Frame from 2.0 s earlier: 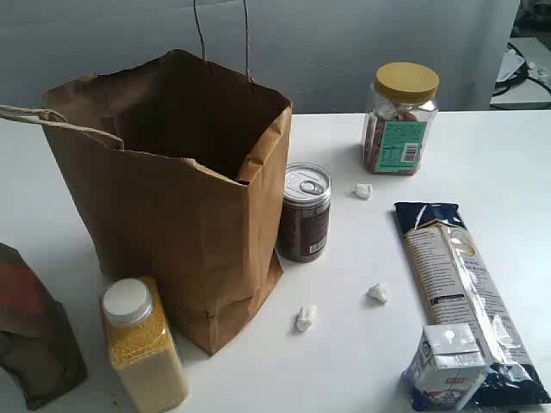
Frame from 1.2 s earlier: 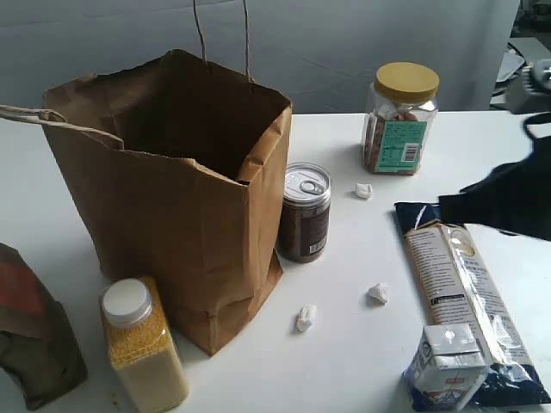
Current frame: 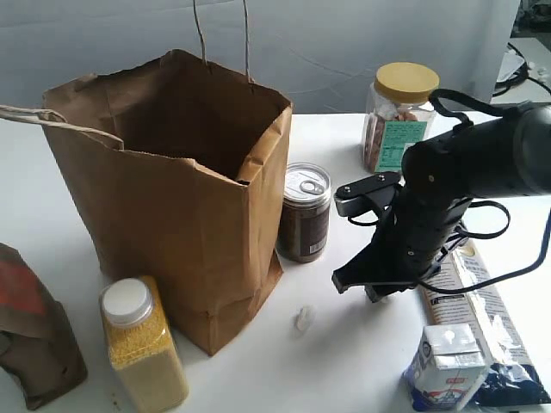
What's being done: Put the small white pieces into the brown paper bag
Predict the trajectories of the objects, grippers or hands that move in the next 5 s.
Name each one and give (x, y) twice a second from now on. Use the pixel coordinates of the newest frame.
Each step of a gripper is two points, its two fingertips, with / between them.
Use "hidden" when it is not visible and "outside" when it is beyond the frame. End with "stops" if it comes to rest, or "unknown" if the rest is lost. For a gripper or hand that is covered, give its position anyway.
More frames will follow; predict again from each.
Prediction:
small white piece: (378, 293) (384, 294) hidden (251, 83) hidden hidden hidden hidden hidden hidden hidden
small white piece: (306, 318) (306, 318) (306, 318) (306, 318) (306, 318) (306, 318) (306, 318) (306, 318) hidden hidden (300, 307)
robot's right gripper: (370, 297)/(397, 286) (383, 293)/(385, 293) (360, 226)/(362, 225) (224, 66)/(226, 66) (181, 97)/(223, 86) (276, 137)/(277, 137) (307, 294)/(312, 293) (298, 311)/(331, 300) (296, 320)/(327, 308) (312, 316)/(316, 315) (301, 319)/(305, 318)

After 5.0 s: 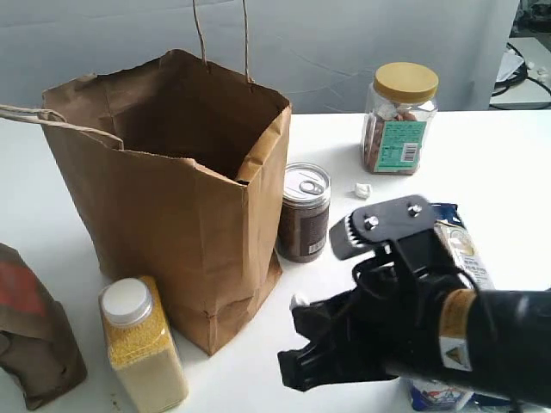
small white piece: (300, 307) (258, 101) hidden hidden hidden hidden hidden hidden hidden hidden hidden
small white piece: (363, 191) hidden (363, 191) (363, 191) hidden (363, 191) (363, 191) (366, 192) hidden hidden (350, 151)
robot's right gripper: (301, 319)/(305, 318) (254, 119)/(259, 119) (199, 107)/(206, 106) (189, 140)/(227, 128) (247, 90)/(248, 90) (419, 161)/(419, 161) (352, 182)/(378, 180) (351, 195)/(377, 192) (364, 194)/(367, 193) (384, 196)/(386, 196) (379, 181)/(381, 180)

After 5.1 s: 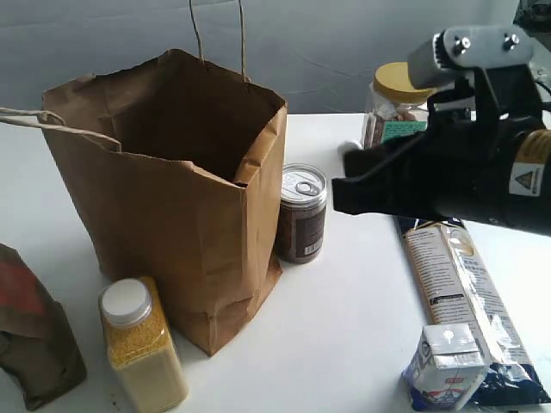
small white piece: (350, 151) (220, 32) hidden hidden hidden hidden hidden hidden hidden hidden hidden
robot's right gripper: (349, 160)/(352, 160) (219, 52)/(222, 52) (164, 86)/(203, 80) (290, 86)/(290, 86) (479, 122)/(479, 122) outside outside outside stops

